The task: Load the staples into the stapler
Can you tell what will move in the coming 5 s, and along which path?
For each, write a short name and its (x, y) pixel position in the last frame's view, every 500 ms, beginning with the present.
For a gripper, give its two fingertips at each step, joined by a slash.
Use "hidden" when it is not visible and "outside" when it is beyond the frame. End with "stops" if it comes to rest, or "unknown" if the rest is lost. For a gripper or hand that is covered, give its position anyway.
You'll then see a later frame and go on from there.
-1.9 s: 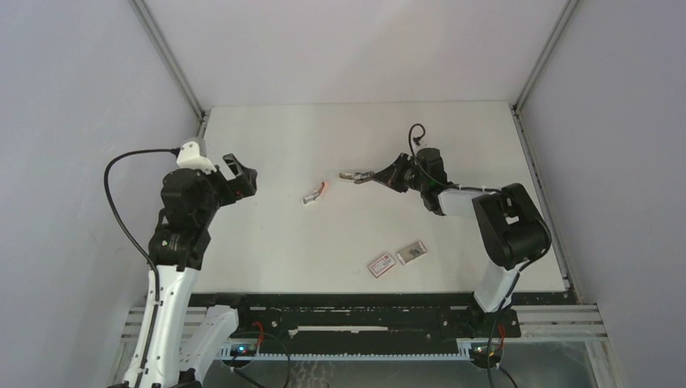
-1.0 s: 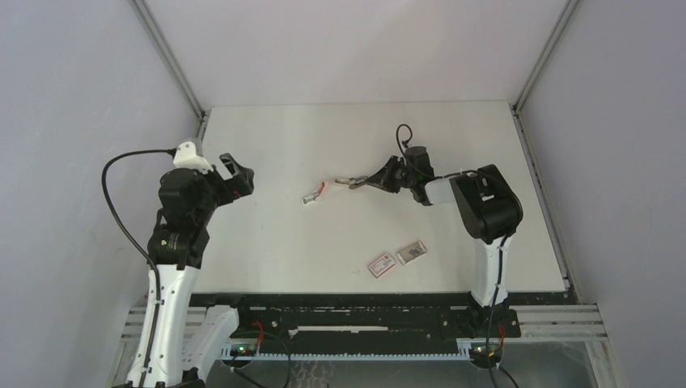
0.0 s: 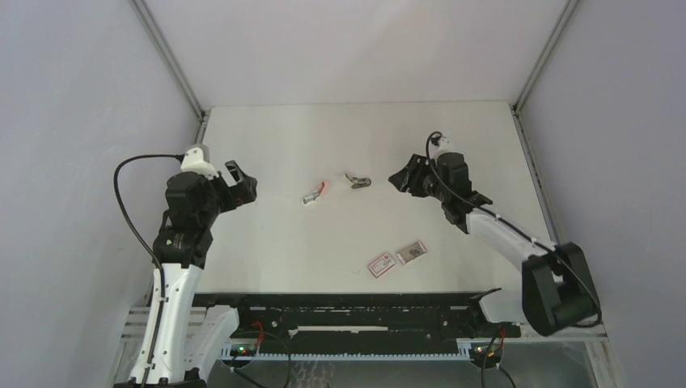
robot's left gripper: (224, 189)/(254, 180) (224, 202)/(254, 195) stops
robot's right gripper: (390, 179)/(401, 181) (390, 233)/(402, 230) (398, 248)/(409, 246) (405, 255)/(416, 253) (405, 255)/(416, 254) (401, 254)/(410, 253) (396, 253)/(403, 252) (399, 253)/(408, 250) stops

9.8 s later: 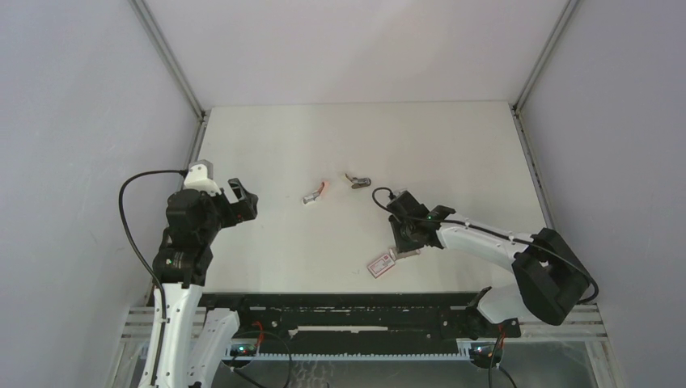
robot's left gripper: (225, 203)/(255, 196) (225, 203)/(255, 196) (225, 203)/(255, 196) (225, 203)/(255, 196) (246, 201)/(271, 193) (280, 194)/(301, 183) (295, 186)/(315, 177) (303, 193)/(322, 185) (311, 201)/(328, 194) (323, 208)/(341, 203) (299, 204)/(321, 200)
robot's right gripper: (399, 248)/(405, 246) (395, 251)/(401, 250) (395, 251)/(400, 249) (396, 249)/(399, 248) (397, 241)/(399, 240) (406, 239)/(409, 239) (405, 240)/(408, 239) (406, 237)/(408, 237) (407, 238)/(410, 238) (407, 239)/(410, 238) (382, 226)/(385, 225)

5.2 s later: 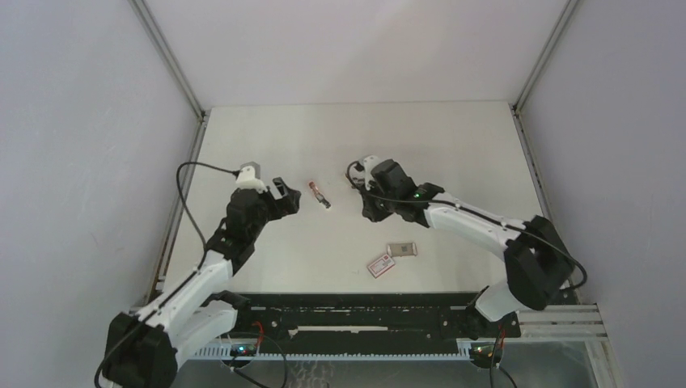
robot's left gripper: (274, 198)/(298, 192) (253, 207)/(280, 199) stops
robot's right gripper: (365, 214)/(367, 212) (332, 191)/(334, 190) (324, 195)/(325, 193) stops

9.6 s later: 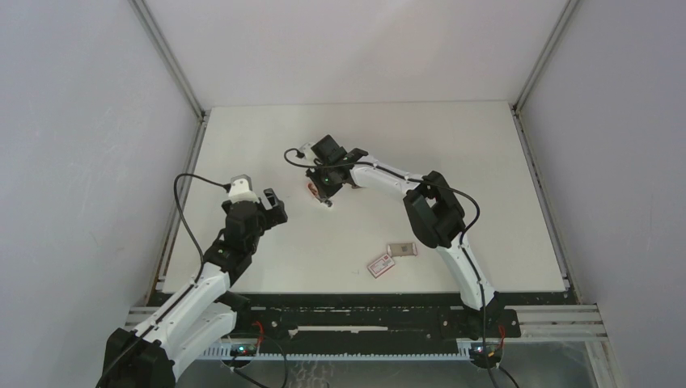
robot's right gripper: (323, 195)/(325, 194) (324, 195)/(325, 194) (328, 198)/(329, 197) (329, 198)/(330, 197) (328, 198)/(332, 196) (328, 197)/(332, 196) (327, 201)/(330, 199) (327, 200)/(329, 200) (326, 193)/(327, 192) (337, 209)/(338, 209) (340, 223)/(341, 223)

